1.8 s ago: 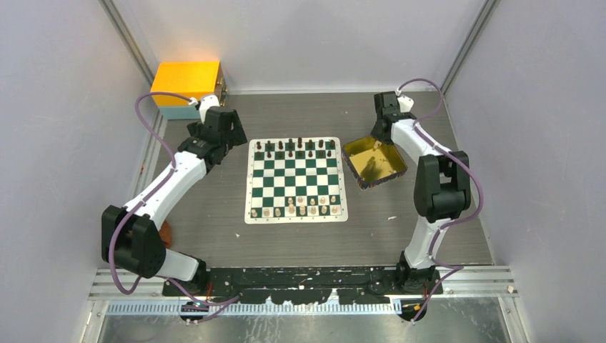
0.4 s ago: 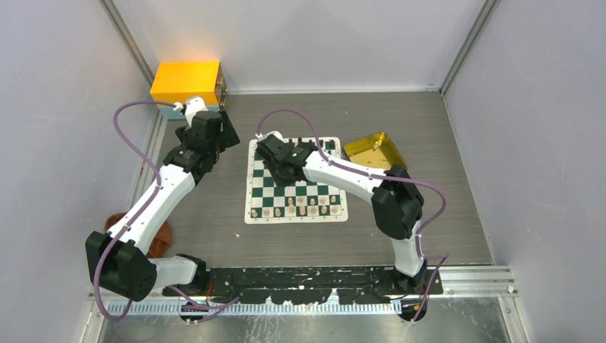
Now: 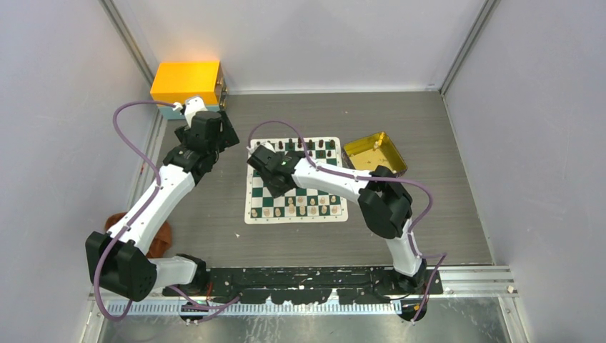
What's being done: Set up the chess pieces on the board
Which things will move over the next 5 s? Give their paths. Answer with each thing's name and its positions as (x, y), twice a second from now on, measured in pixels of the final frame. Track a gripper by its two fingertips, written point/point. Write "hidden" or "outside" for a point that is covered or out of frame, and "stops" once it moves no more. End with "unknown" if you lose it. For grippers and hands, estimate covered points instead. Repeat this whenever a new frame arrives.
right gripper: (275, 195)/(280, 193) (275, 198)/(280, 196) (276, 202)/(281, 200) (276, 203)/(282, 201) (275, 203)/(281, 201) (282, 189)/(289, 187) (306, 156)/(312, 156) (337, 147)/(344, 148) (369, 140)/(377, 141) stops

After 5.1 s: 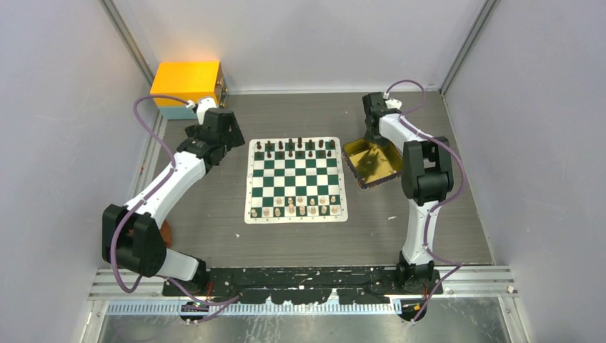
left gripper: (229, 147)/(223, 149) (229, 147)/(223, 149) (229, 147)/(223, 149) (226, 145)/(221, 147) (219, 144)/(214, 146) (213, 145)/(207, 147) (206, 145)/(200, 147) stops
right gripper: (371, 144)/(379, 145) (371, 144)/(379, 145) (373, 144)/(379, 145) (336, 146)/(342, 146) (287, 168)/(292, 167) (264, 189)/(270, 187) (261, 196)/(266, 194) (262, 201)/(267, 199) stops

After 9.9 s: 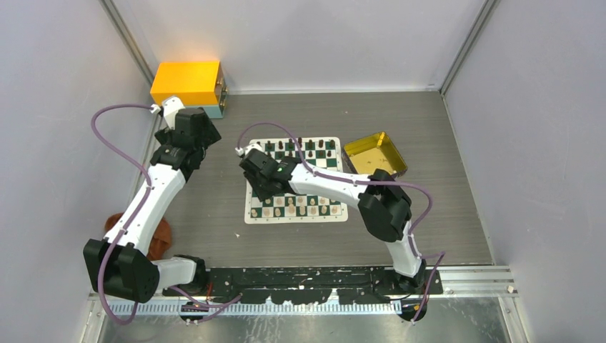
gold metal tin: (374, 159) (374, 159) (374, 159) (374, 159) (374, 159) (375, 158) (375, 150) (377, 142) (384, 141) (395, 144) (406, 146)
left gripper: (205, 146)/(200, 148) (207, 137)/(202, 139) (220, 127)/(214, 129) (224, 116)/(218, 117) (226, 116)/(221, 117) (226, 116)/(221, 117) (226, 116)/(221, 117) (229, 116)/(223, 117) (230, 116)/(224, 117) (233, 114)/(228, 116) (237, 112)/(231, 114)
right gripper: (259, 200)/(266, 198) (308, 158)/(315, 158) (360, 155)/(367, 156) (378, 151)/(385, 153) (384, 147)/(391, 149) (388, 148)/(395, 150) (393, 149)/(399, 151) (393, 148)/(400, 151) (396, 150)/(401, 154) (401, 156)/(407, 160) (404, 161)/(410, 164)

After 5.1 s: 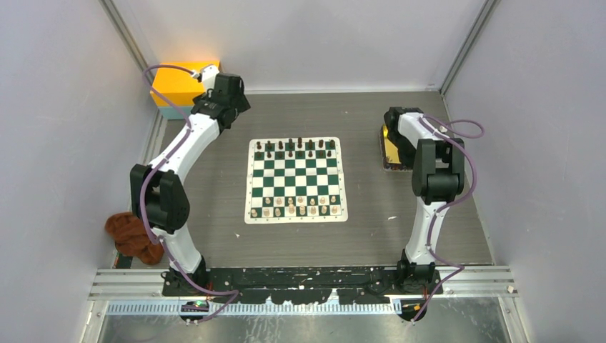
left gripper: (238, 112)/(232, 114) (243, 112)/(237, 113) (244, 114)/(238, 116) (245, 114)/(240, 116) (246, 116)/(241, 117) stops
right gripper: (404, 162)/(410, 164) (405, 163)/(410, 165) (405, 163)/(410, 165) (402, 157)/(408, 160) (401, 156)/(406, 159) (399, 158)/(404, 160) (400, 151)/(406, 153) (394, 144)/(399, 147) (387, 145)/(391, 149) stops

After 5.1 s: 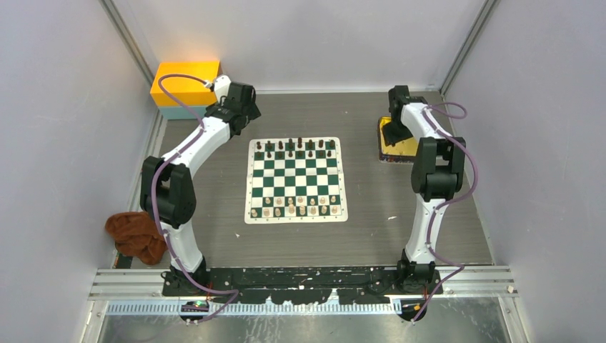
right gripper: (386, 143)/(391, 146) (389, 141)/(393, 144) (384, 146)/(388, 151) (381, 148)/(385, 154) (378, 149)/(383, 155) (377, 152)/(381, 157) (377, 155)/(381, 160) (381, 149)/(385, 154) (389, 144)/(394, 149) (406, 140)/(415, 146) (417, 137)/(429, 144)

